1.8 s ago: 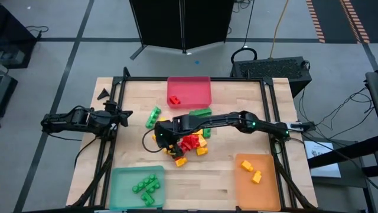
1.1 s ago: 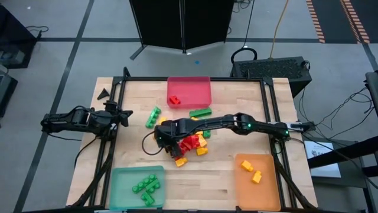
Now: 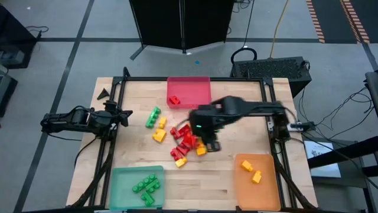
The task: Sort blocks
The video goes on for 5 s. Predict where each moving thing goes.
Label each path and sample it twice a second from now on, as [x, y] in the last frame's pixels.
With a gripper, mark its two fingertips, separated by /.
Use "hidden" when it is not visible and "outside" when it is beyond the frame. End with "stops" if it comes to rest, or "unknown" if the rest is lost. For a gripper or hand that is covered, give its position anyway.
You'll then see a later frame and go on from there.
wide yellow block: hidden [238, 159] [245, 170] [247, 173] stops
long green block: [153, 117] [153, 117] [153, 117] [153, 117] [153, 117] [153, 117] [153, 117] [153, 117] [153, 117] [160, 120] [174, 127]
small yellow block: [162, 122] [162, 122] [162, 122] [162, 122] [162, 122] [162, 122] [162, 122] [162, 122] [162, 122] [166, 124] [176, 132]
red block: [175, 133] [175, 133] [175, 133] [175, 133] [175, 133] [175, 133] [175, 133] [175, 133] [175, 133] [175, 133] [180, 140]
robot's left gripper: [132, 112]/[132, 112] [132, 112]/[132, 112] [132, 112]/[132, 112] [132, 112]/[132, 112] [136, 108]/[136, 108] [143, 117]/[143, 117] [141, 115]/[141, 115] [142, 106]/[142, 106] [145, 112]/[145, 112] [155, 117]/[155, 117] [172, 127]/[172, 127]
robot's right gripper: [203, 138]/[202, 132] [240, 158]/[242, 152] [252, 177]/[255, 172] [251, 178]/[257, 170] [249, 180]/[255, 172] [247, 178]/[252, 171] [246, 177]/[251, 170] [246, 177]/[251, 170] [245, 177]/[250, 170] stops

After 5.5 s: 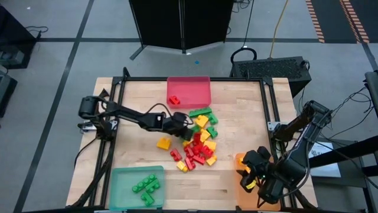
green block: [212, 118] [212, 118] [212, 118] [212, 118] hidden hidden hidden [200, 112] [168, 140] [149, 173] [152, 192]
robot's left gripper: [191, 133]/[191, 133] [184, 119]/[184, 119] [154, 111]/[154, 111] [150, 111]/[150, 112] [145, 105]/[146, 107] [139, 105]/[140, 107] [139, 105]/[140, 106] [134, 102]/[135, 104] [130, 98]/[132, 100] stops
robot's right gripper: [237, 170]/[242, 162] [223, 148]/[229, 140] [216, 118]/[225, 112] [213, 118]/[222, 113] [211, 119]/[219, 113] [209, 124]/[217, 119] [211, 122]/[215, 119] [205, 118]/[209, 115] [168, 146]/[169, 140] [146, 179]/[145, 173] [153, 194]/[150, 183]

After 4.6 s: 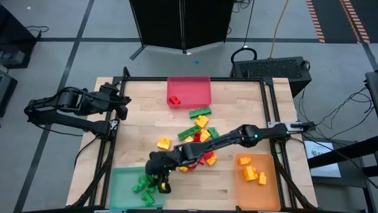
green block: [145, 180] [154, 195] stops
robot's right gripper: [147, 185]/[146, 179] [152, 195]/[150, 181] [167, 167]/[167, 153] [194, 158]/[193, 146] [195, 152]/[195, 142] [195, 146]/[195, 146] [196, 146]/[194, 140] [200, 145]/[196, 134] [197, 141]/[192, 131] [204, 142]/[200, 132] [203, 139]/[202, 135]

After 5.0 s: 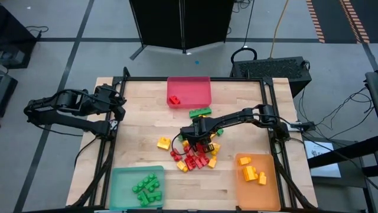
long green block: [188, 131] [188, 131] [188, 131] [188, 131] [188, 131] [188, 131] [188, 131] [186, 130] [174, 132] [148, 159] [145, 178]
robot's right gripper: [203, 139]/[202, 135] [198, 135]/[196, 131] [186, 96]/[187, 92] [191, 87]/[193, 84] [187, 93]/[191, 85] [182, 130]/[178, 121] [190, 133]/[185, 124] [190, 130]/[188, 126] [180, 131]/[179, 127] [147, 164]/[145, 159] [148, 182]/[146, 177]

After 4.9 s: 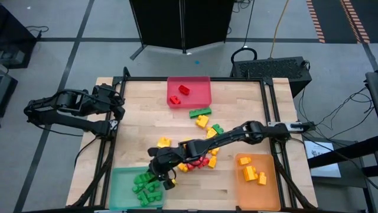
long green block: [145, 177] [146, 183] [146, 188] stops
robot's right gripper: [147, 181]/[145, 176] [152, 186]/[149, 178] [146, 162]/[144, 150] [156, 147]/[157, 137] [163, 147]/[165, 137] [168, 140]/[169, 138] [170, 133]/[170, 133] [203, 140]/[203, 140] [250, 164]/[250, 164] [261, 186]/[261, 186] [256, 196]/[257, 193]

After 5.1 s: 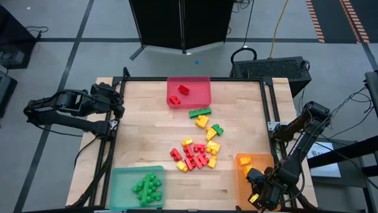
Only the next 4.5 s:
robot's right gripper: [255, 195]/[258, 191] [224, 163]/[227, 157] [211, 150]/[215, 139] [211, 151]/[216, 139] [213, 152]/[216, 145] [209, 150]/[211, 146] [227, 160]/[229, 155] [252, 188]/[255, 183] [255, 199]/[258, 195] [253, 203]/[258, 197]

